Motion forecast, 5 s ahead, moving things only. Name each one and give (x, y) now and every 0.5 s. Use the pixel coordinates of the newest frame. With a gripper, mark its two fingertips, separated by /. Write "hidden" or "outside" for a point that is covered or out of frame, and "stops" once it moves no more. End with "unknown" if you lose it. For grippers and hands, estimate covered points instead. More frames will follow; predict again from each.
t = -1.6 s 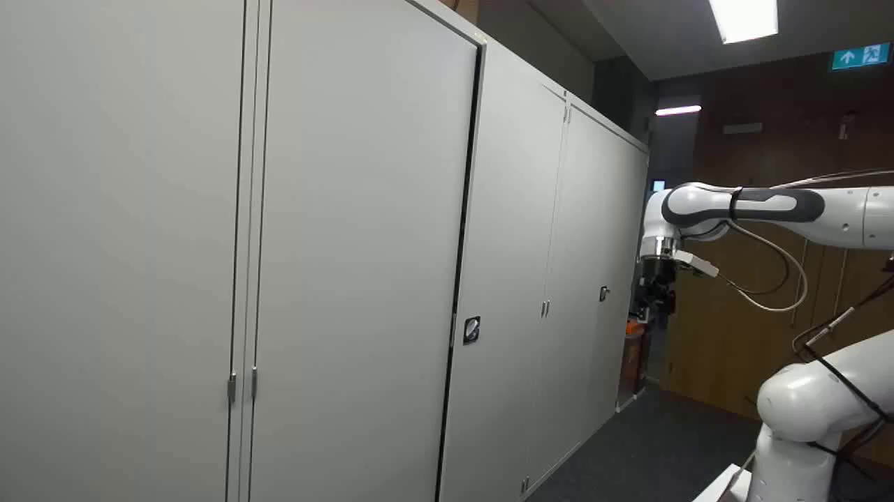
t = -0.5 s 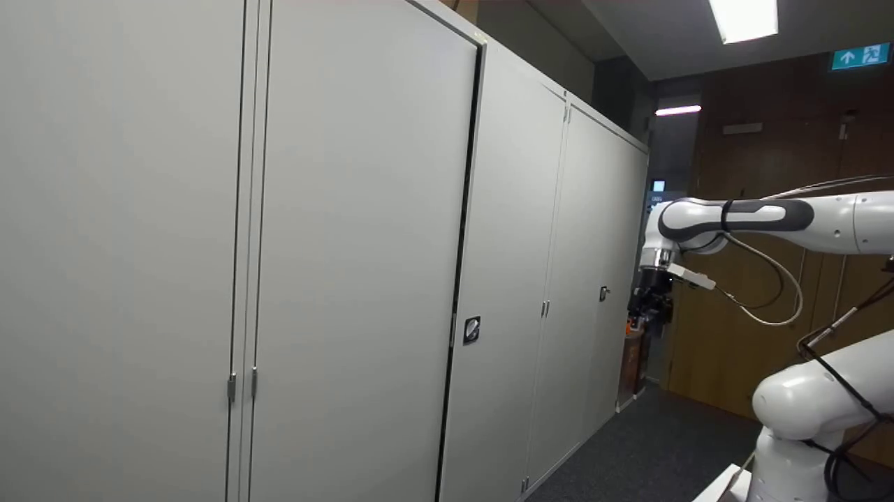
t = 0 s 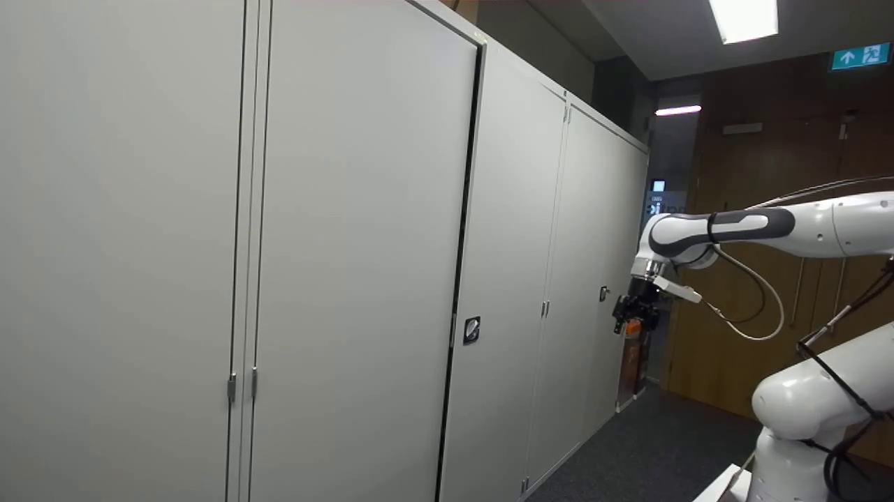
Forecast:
gripper: (640, 343)/(619, 337) (620, 345)/(599, 338) (604, 349)/(584, 343) (590, 348)/(571, 344) (579, 345)/(561, 340) (574, 345)/(555, 339) (576, 349)/(556, 343) (575, 346)/(555, 340) (568, 340)/(549, 334) (557, 336)/(538, 329) (551, 334)/(532, 327)

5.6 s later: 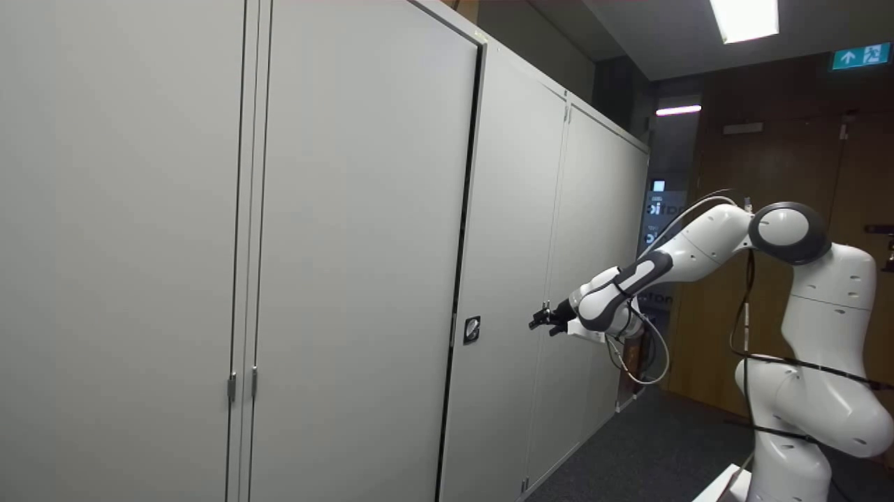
gripper: (549, 333)/(530, 327) (550, 333)/(531, 326) (551, 334)/(531, 328) (547, 337)/(528, 332) (536, 335)/(516, 332) (526, 338)/(506, 335) (516, 343)/(496, 339) (510, 345)/(492, 341) (508, 330)/(491, 325) stops

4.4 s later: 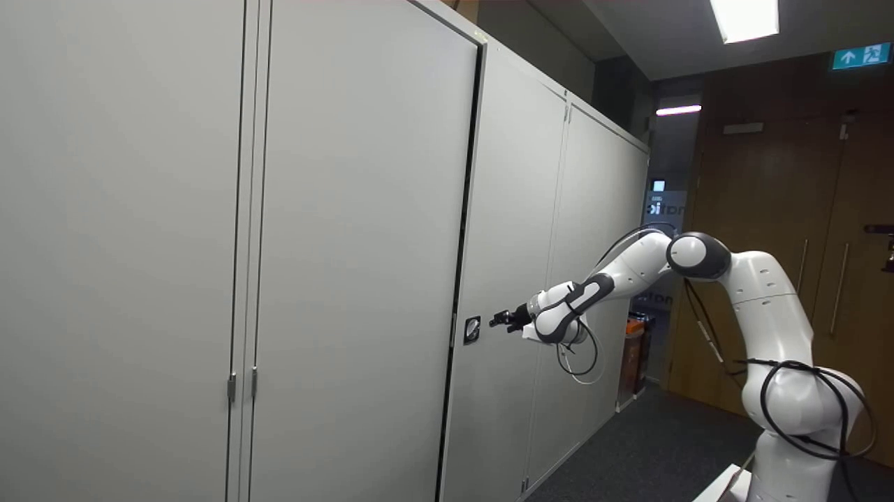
gripper: (507, 329)/(490, 325) (504, 333)/(488, 327) (499, 333)/(483, 326) (498, 337)/(482, 331) (498, 336)/(482, 329) (496, 332)/(480, 326) (492, 334)/(477, 329) (490, 335)/(476, 330) (484, 334)/(473, 331) stops

